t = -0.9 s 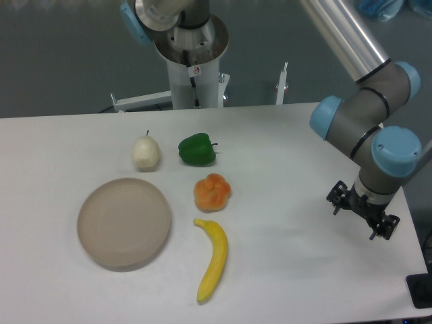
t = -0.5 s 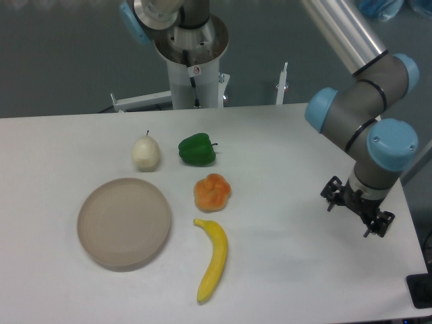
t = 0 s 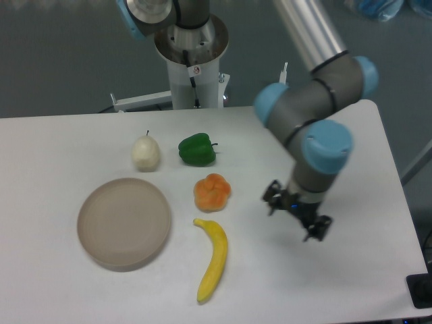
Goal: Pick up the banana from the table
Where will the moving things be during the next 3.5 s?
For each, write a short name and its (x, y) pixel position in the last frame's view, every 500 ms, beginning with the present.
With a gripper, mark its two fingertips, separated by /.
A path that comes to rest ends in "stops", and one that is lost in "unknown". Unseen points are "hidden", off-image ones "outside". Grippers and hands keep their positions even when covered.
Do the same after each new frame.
yellow banana: (215, 259) (215, 259) (215, 259) (215, 259) (213, 254) (235, 247) (257, 240) (269, 236)
gripper: (307, 235)/(275, 212) (244, 253)/(212, 231) (229, 258)/(195, 241) (227, 263)/(197, 250) (217, 258)/(217, 258) (232, 256)/(232, 256) (259, 233)/(259, 233) (279, 241)/(279, 241)

